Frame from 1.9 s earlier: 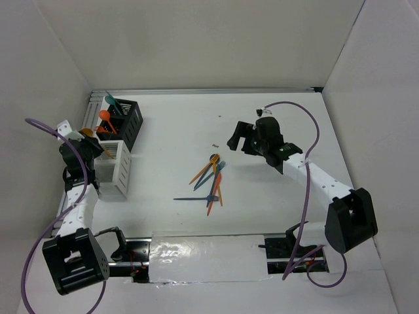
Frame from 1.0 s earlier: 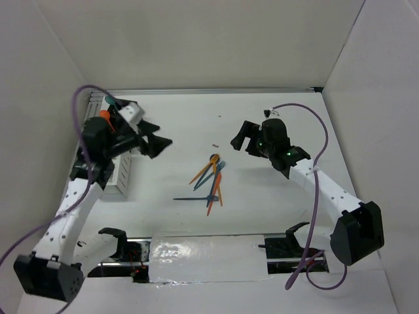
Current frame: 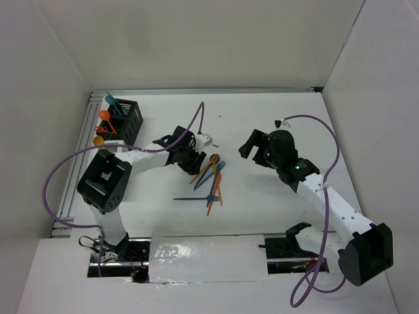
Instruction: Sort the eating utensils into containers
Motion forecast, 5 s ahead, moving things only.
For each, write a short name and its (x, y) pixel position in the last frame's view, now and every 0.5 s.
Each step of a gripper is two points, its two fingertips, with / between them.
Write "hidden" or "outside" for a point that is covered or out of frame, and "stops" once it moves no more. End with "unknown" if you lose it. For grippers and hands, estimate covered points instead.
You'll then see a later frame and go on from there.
yellow fork: (205, 169) (204, 168) (200, 164) (202, 165) (145, 112) (92, 130) (90, 133) (96, 135) (111, 140) (118, 143) (118, 143)
robot's left gripper: (193, 167)/(199, 172) (196, 168)/(202, 174) (202, 162)/(206, 165) (208, 161)/(208, 161) (149, 103)/(149, 103) (89, 126)/(89, 126) (87, 128)/(87, 128) (97, 132)/(97, 132) (85, 132)/(103, 127) (122, 102)/(139, 116) (194, 168)/(208, 174)
robot's right gripper: (240, 149)/(260, 156) (240, 149)/(260, 157) (241, 148)/(261, 156) (243, 148)/(263, 155) (237, 150)/(257, 156) (232, 148)/(251, 152) (229, 147)/(248, 151) (228, 147)/(247, 151) (228, 147)/(247, 151) (233, 144)/(253, 149) (245, 159)/(264, 167)

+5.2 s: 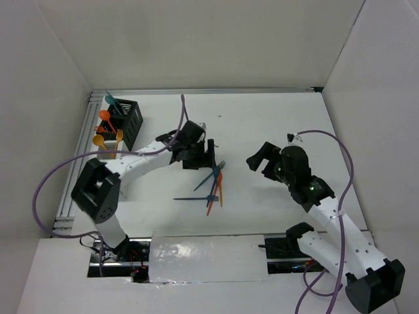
blue spoon: (212, 166) (211, 167) (210, 167) (194, 149) (137, 121) (82, 147) (88, 160) (97, 169) hidden hidden (99, 170)
robot's left gripper: (198, 168)/(215, 167) (200, 162)/(213, 159) (204, 164)/(213, 163) (206, 162)/(207, 162) (119, 94)/(120, 94) (77, 145)/(78, 145) (81, 156)/(82, 155) (78, 164)/(95, 149) (143, 124)/(157, 143) (196, 178)/(197, 197) (196, 183)/(199, 199)
robot's right gripper: (248, 160)/(267, 168) (252, 159)/(270, 169) (252, 159)/(271, 169) (253, 159)/(272, 168) (243, 156)/(262, 163) (236, 151)/(255, 156) (233, 149)/(252, 154) (233, 148)/(252, 153) (236, 148)/(255, 154) (249, 153)/(268, 162) (250, 155)/(269, 164)

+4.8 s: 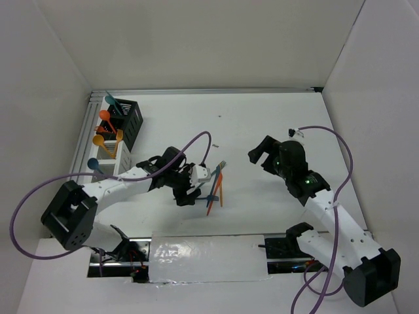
blue fork: (198, 199) (198, 199) (198, 199) (198, 198) (198, 197) (173, 142) (101, 137) (94, 144) (97, 155) (100, 164) (102, 166)
robot's left gripper: (192, 187)/(195, 203) (201, 185)/(203, 200) (205, 189)/(207, 202) (207, 193)/(207, 200) (208, 197)/(208, 197) (176, 133)/(176, 133) (97, 127)/(97, 127) (90, 137)/(90, 137) (93, 145)/(93, 145) (81, 149)/(93, 145) (99, 106)/(124, 118)
robot's right gripper: (250, 153)/(269, 162) (251, 157)/(270, 167) (253, 157)/(272, 167) (257, 158)/(276, 169) (262, 158)/(281, 169) (256, 158)/(275, 169) (246, 154)/(266, 162) (242, 152)/(262, 159) (242, 150)/(261, 157) stops

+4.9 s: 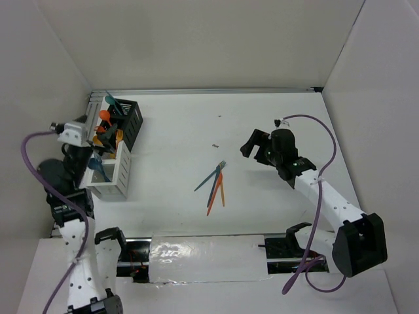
blue knife: (213, 186) (213, 186) (213, 186) (213, 186) (214, 185) (213, 182) (212, 178) (146, 142) (89, 139) (84, 151) (95, 166)
orange knife: (215, 194) (215, 194) (215, 194) (218, 195) (226, 199) (230, 201) stops
yellow knife: (221, 185) (221, 185) (221, 185) (225, 187) (233, 192) (236, 194) stops
robot's left gripper: (88, 114)/(115, 122) (185, 151)/(194, 164) (208, 176)/(215, 179) (210, 180)/(216, 183) (212, 180)/(216, 181) (216, 179)/(219, 180) (218, 176)/(218, 176) (156, 124)/(156, 124) (73, 131)/(73, 131) (79, 147)/(79, 147) (83, 155)/(88, 152)
robot's right gripper: (242, 148)/(261, 155) (247, 148)/(266, 156) (252, 150)/(271, 160) (255, 152)/(274, 162) (258, 152)/(276, 162) (258, 154)/(277, 164) (257, 155)/(276, 165) (253, 155)/(272, 164) (248, 154)/(267, 162) (244, 152)/(263, 159) (244, 151)/(263, 158)

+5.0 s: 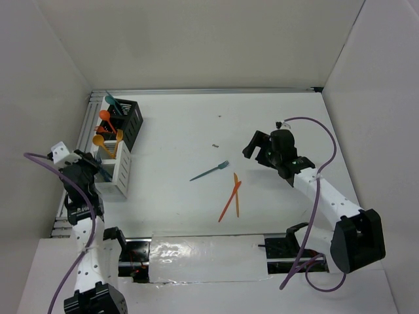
orange knife: (230, 201) (230, 201) (230, 201) (230, 201) (230, 201) (229, 201) (228, 200) (225, 197) (202, 164) (103, 105) (99, 104)
robot's left gripper: (83, 156)/(89, 152) (80, 131)/(105, 132) (182, 142)/(191, 154) (216, 170)/(225, 182) (216, 193)/(227, 200) (220, 202)/(231, 208) (225, 198)/(231, 201) (225, 197)/(226, 198) (200, 157)/(201, 157) (106, 106)/(107, 105) (96, 103)/(98, 103)
robot's right gripper: (244, 151)/(263, 158) (245, 149)/(263, 157) (248, 150)/(267, 159) (255, 153)/(274, 165) (260, 160)/(278, 174) (263, 165)/(282, 178) (264, 166)/(283, 179) (264, 167)/(282, 179) (260, 166)/(279, 178) (254, 156)/(272, 168) (248, 147)/(265, 159)

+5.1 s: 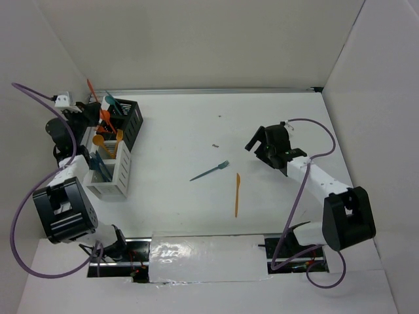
orange knife: (99, 103) (104, 112) (109, 123) hidden (103, 130) stops
yellow knife: (237, 194) (237, 194) (237, 194) (237, 194) (237, 194) (237, 194) (234, 193) (236, 193) (235, 193) (229, 193) (227, 192)
robot's left gripper: (97, 102)/(98, 102) (100, 106)/(103, 106) (94, 105)/(107, 105) (162, 80)/(175, 95) (226, 175)/(237, 184) (226, 199)/(241, 203) (227, 199)/(238, 203) (231, 194)/(235, 196) (236, 188)/(238, 190) (229, 187)/(229, 187) (196, 130)/(202, 133)
robot's right gripper: (247, 146)/(265, 158) (246, 145)/(263, 157) (246, 145)/(263, 157) (248, 144)/(266, 156) (266, 159)/(284, 172) (270, 165)/(289, 179) (272, 165)/(290, 179) (272, 165)/(290, 179) (272, 165)/(290, 179) (271, 164)/(289, 178) (265, 162)/(284, 174)

